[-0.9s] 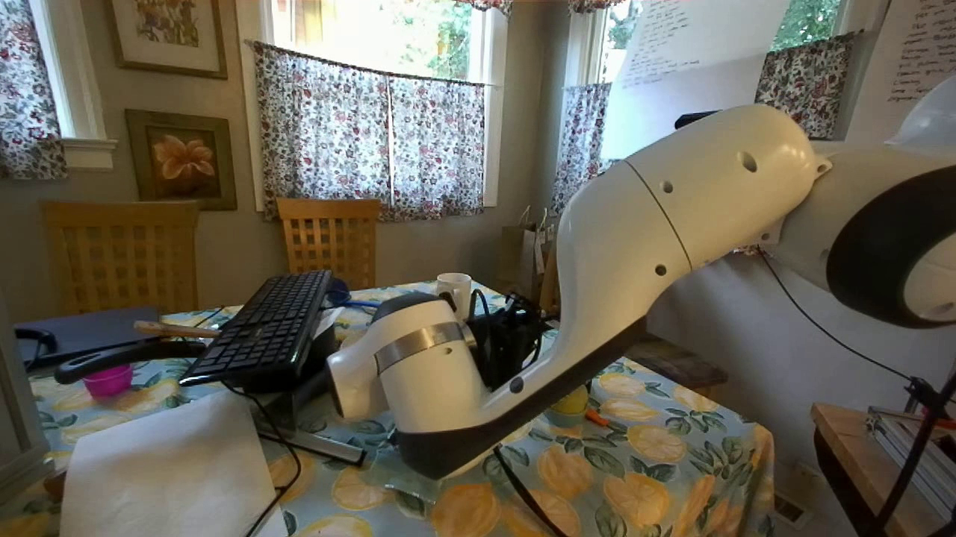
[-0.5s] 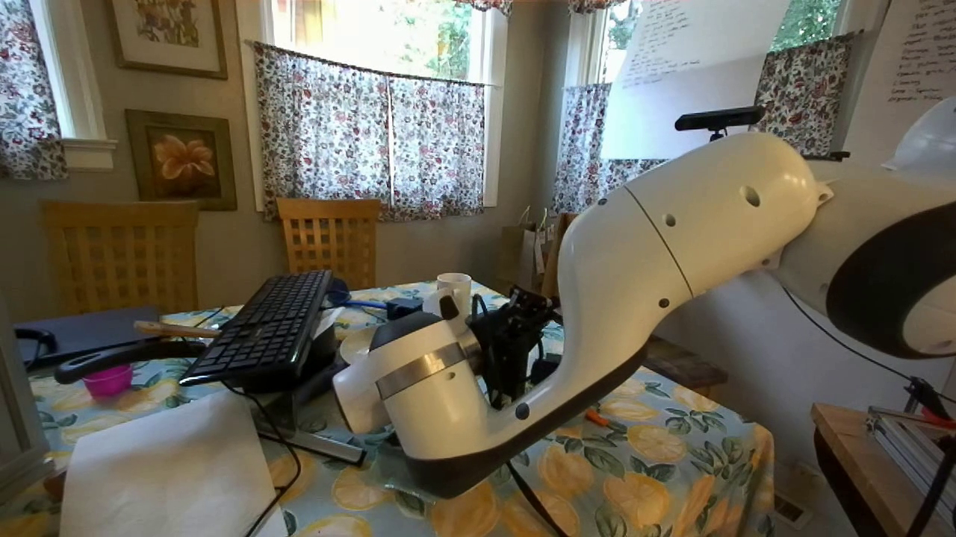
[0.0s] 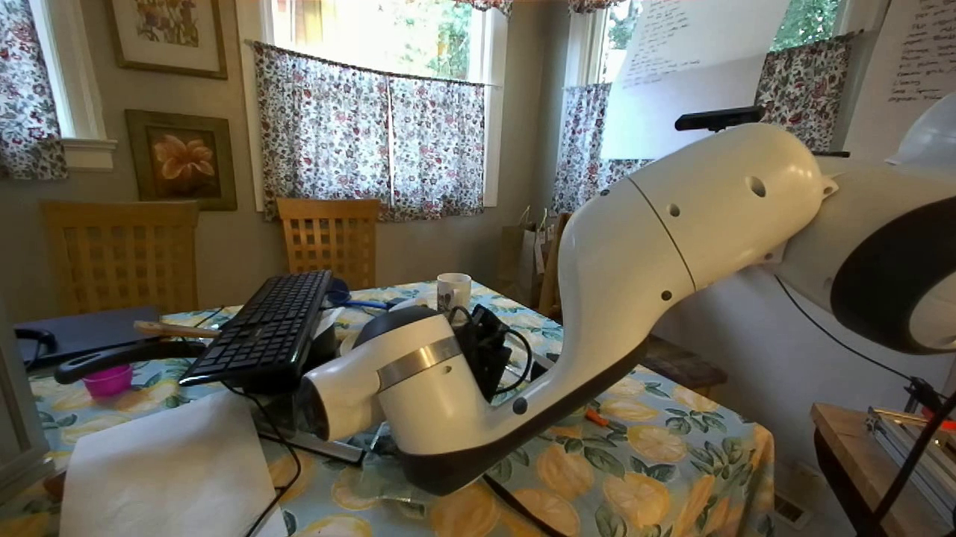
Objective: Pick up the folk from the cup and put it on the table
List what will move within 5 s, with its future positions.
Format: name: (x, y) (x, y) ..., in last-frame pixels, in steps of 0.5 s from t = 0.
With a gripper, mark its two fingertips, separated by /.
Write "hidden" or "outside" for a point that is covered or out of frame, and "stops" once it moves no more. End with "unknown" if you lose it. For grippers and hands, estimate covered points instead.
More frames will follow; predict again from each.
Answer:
gripper: (505, 324)/(502, 330) (471, 337)/(468, 344) (475, 329)/(472, 336) (498, 322)/(496, 330) (523, 338)/(522, 346) (525, 349)/(524, 357) (527, 355)/(525, 363) (533, 342)/(532, 349) (531, 320)/(530, 327) stops

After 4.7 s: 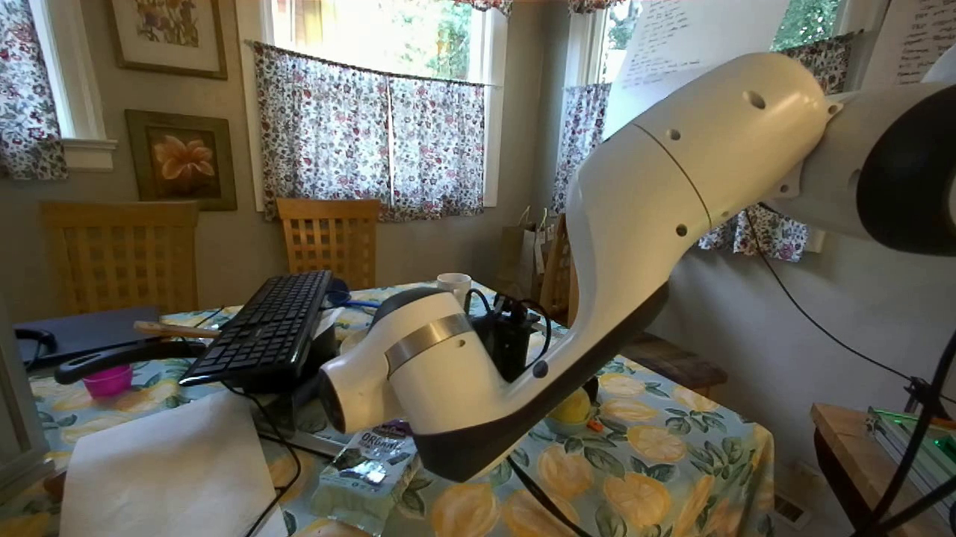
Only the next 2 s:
gripper: (533, 315)/(532, 323) (526, 329)/(524, 337) (466, 350)/(463, 357) (428, 372)/(424, 380) (446, 343)/(438, 363)

